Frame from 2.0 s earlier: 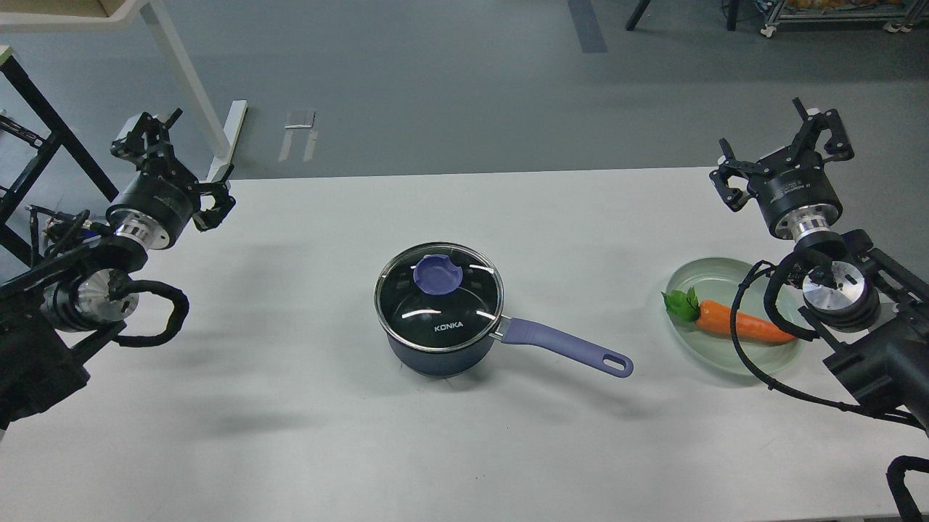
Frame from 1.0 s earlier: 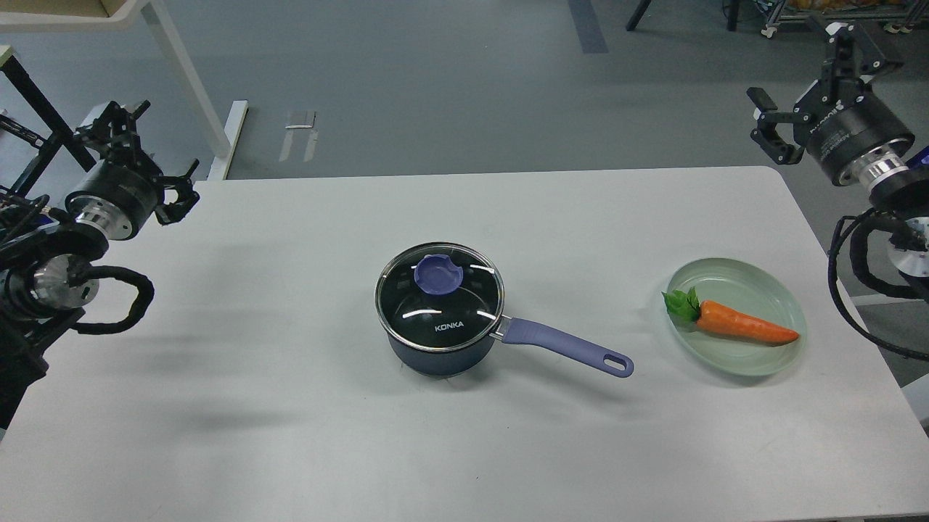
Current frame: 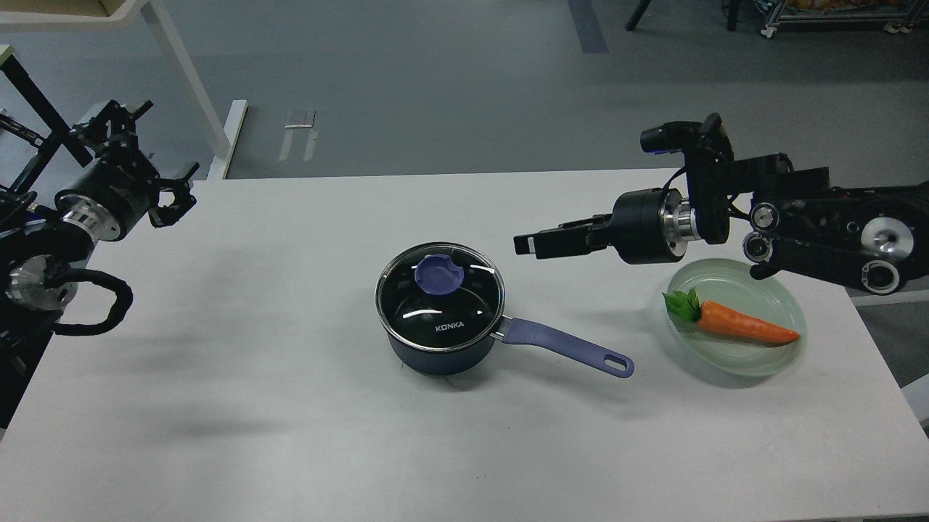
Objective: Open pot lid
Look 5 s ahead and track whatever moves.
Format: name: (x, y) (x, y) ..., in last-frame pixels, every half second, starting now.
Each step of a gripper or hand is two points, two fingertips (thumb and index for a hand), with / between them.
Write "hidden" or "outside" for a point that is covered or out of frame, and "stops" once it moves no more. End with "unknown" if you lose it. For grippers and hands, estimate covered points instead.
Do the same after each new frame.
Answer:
left robot hand: (197, 164)/(151, 103) (195, 145)/(144, 80) (197, 152)/(150, 86) (197, 157)/(154, 91) (205, 160)/(170, 94) (281, 169)/(278, 114) (380, 201)/(410, 191) (430, 223)/(465, 256) (425, 247)/(448, 299) (407, 255)/(446, 306) (411, 256)/(446, 301)
right robot hand: (540, 249)/(515, 244) (563, 307)/(531, 354) (560, 317)/(535, 363) (555, 323)/(538, 364) (559, 323)/(540, 356) (561, 323)/(545, 359) (566, 323)/(549, 364) (564, 323)/(548, 365) (560, 323)/(544, 365) stops
robot's left gripper: (150, 107)/(192, 163) (142, 83)/(188, 143) (146, 91)/(189, 151) (151, 93)/(192, 154) (164, 96)/(198, 157) (286, 116)/(285, 169) (437, 202)/(402, 204) (474, 286)/(439, 250) (468, 286)/(433, 248) (462, 299)/(431, 264) (461, 287)/(444, 268)
robot's right gripper: (522, 260)/(563, 246) (534, 351)/(564, 313) (523, 367)/(541, 331) (542, 365)/(554, 336) (543, 358)/(550, 340) (545, 355)/(550, 343) (550, 356)/(554, 345) (548, 353)/(553, 341) (543, 356)/(548, 344) stops

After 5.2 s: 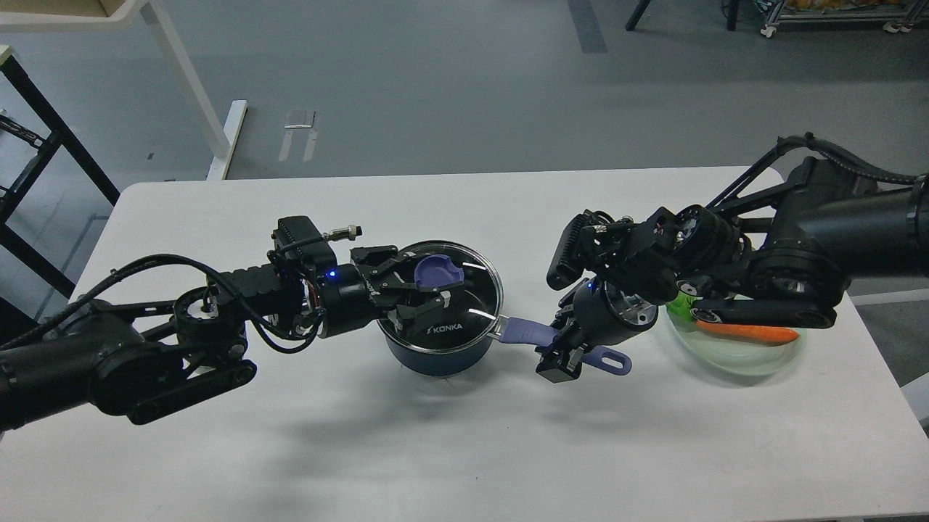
glass lid with purple knob: (438, 296) (426, 287) (350, 264) (249, 274) (214, 292) (215, 299) (219, 301) stops
left robot hand: (412, 257)/(446, 299) (398, 249)/(431, 288) (323, 228)/(355, 262) (221, 242)/(257, 264) (185, 264)/(223, 278) (184, 269)/(221, 281) (181, 262)/(221, 270) (170, 229)/(211, 227) (170, 172)/(192, 148) (204, 145)/(196, 89) (256, 128)/(215, 69)
right robot hand: (556, 323)/(539, 365) (558, 321)/(540, 363) (561, 322)/(545, 362) (562, 322)/(546, 362) (563, 322)/(546, 360) (562, 322)/(541, 359) (561, 309)/(537, 349) (566, 257)/(534, 297) (606, 153)/(567, 160) (696, 77)/(696, 25) (753, 98)/(817, 34)
robot's left gripper: (461, 285)/(445, 267) (453, 278)/(438, 263) (361, 239)/(345, 227) (249, 250)/(230, 247) (225, 272)/(204, 268) (228, 273)/(195, 269) (229, 274)/(190, 269) (206, 221)/(163, 230) (178, 129)/(153, 164) (190, 79)/(208, 135) (215, 67)/(261, 119)
robot's right gripper: (538, 357)/(543, 344) (539, 356)/(544, 343) (544, 355)/(550, 343) (545, 356)/(550, 343) (545, 358)/(550, 345) (543, 362)/(552, 339) (541, 367)/(556, 331) (533, 307)/(566, 267) (559, 113)/(601, 118) outside/(717, 63) (844, 27)/(785, 90)

